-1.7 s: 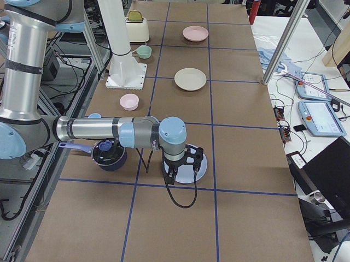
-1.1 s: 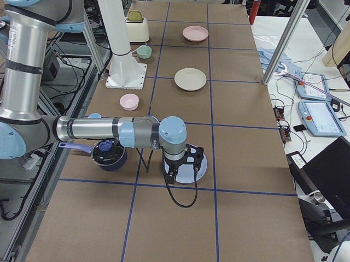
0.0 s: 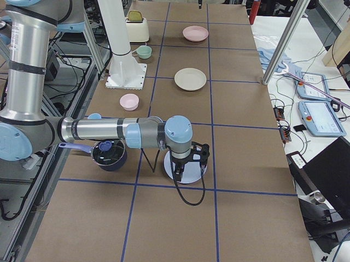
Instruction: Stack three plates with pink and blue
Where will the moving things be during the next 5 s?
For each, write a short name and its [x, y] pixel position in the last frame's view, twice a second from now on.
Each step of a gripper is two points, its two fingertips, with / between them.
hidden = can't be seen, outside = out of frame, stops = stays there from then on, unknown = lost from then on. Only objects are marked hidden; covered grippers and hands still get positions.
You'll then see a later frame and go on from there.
pink plate: [195, 33] [195, 33] [194, 34] [194, 34] [196, 31] [200, 28] [205, 27] [207, 29] [205, 33] [203, 38] [199, 49]
blue plate: [185, 164] [185, 164] [185, 164] [185, 164] [185, 164] [185, 164] [185, 164] [185, 164] [185, 161] [184, 155] [187, 141]
left gripper: [177, 181]/[178, 177] [178, 181]/[179, 176] [179, 180]/[180, 175] [180, 179]/[180, 175] [183, 184]/[183, 179] [185, 189]/[185, 183] [184, 193]/[183, 186] [184, 193]/[183, 186] [185, 188]/[185, 182] [186, 180]/[185, 175] [189, 166]/[188, 162]
right gripper: [200, 9]/[200, 7] [198, 15]/[198, 14] [195, 22]/[195, 20] [192, 29]/[192, 27] [195, 24]/[195, 22] [198, 20]/[198, 18] [202, 19]/[202, 17] [203, 20]/[203, 19] [202, 24]/[202, 23] [200, 29]/[200, 28] [194, 41]/[195, 39]

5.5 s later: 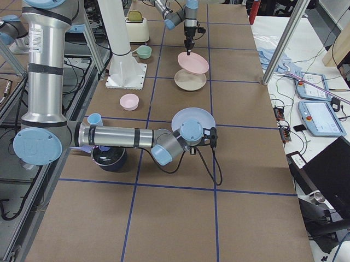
pink plate: [193, 63] [191, 72] [190, 77] stops
blue plate: [193, 124] [198, 113] [199, 106] [197, 97] [194, 88] [191, 78] stops
left gripper: [192, 151]/[192, 146] [195, 140]/[195, 136] [196, 133]/[196, 129] [195, 120]/[195, 117] [193, 105]/[193, 103] [191, 91]/[191, 89] [190, 88]/[190, 86] [190, 87]/[190, 85] [194, 90]/[194, 87] [198, 92]/[198, 89] [201, 111]/[202, 108]
right gripper: [188, 55]/[189, 53] [186, 64]/[186, 62] [188, 65]/[185, 63] [192, 57]/[189, 55] [197, 46]/[196, 44] [203, 35]/[202, 32] [203, 34]/[202, 32] [202, 34]/[202, 31] [203, 33]/[202, 31] [203, 32]/[202, 30] outside

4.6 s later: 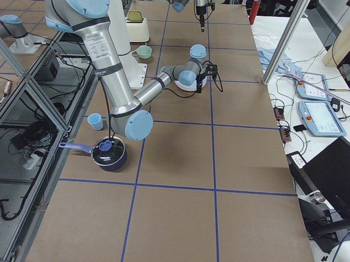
left gripper: [199, 93]/[199, 90] [201, 117]/[203, 114] [203, 142]/[206, 139] [201, 162]/[204, 159] [193, 177]/[195, 173] [189, 186]/[189, 182] [187, 189]/[187, 185] [185, 193]/[185, 188] stops

